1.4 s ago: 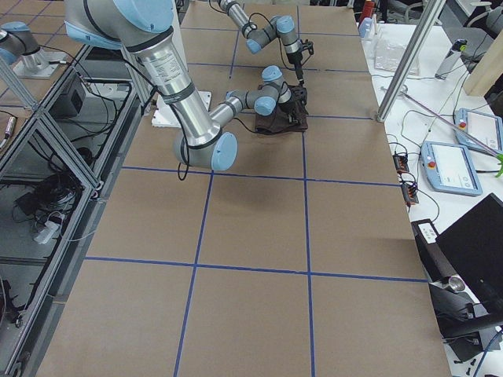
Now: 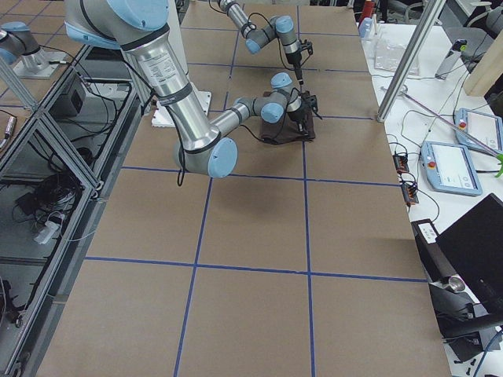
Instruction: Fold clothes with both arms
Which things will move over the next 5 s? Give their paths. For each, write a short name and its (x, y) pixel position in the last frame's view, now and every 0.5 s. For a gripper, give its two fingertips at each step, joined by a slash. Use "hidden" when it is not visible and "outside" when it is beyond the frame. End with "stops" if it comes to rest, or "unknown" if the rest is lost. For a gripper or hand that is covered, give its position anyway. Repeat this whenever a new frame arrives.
robot's left gripper: (300, 78)/(301, 86) (300, 77)/(301, 85) (298, 73)/(298, 81) (295, 59)/(296, 64) (295, 33)/(295, 40) (293, 7)/(292, 15) outside outside outside stops
robot's right gripper: (308, 134)/(308, 137) (314, 127)/(316, 141) (315, 129)/(319, 144) (316, 155)/(322, 173) (302, 216)/(313, 237) (280, 235)/(286, 260) (274, 230)/(276, 256) (271, 231)/(272, 258) stops

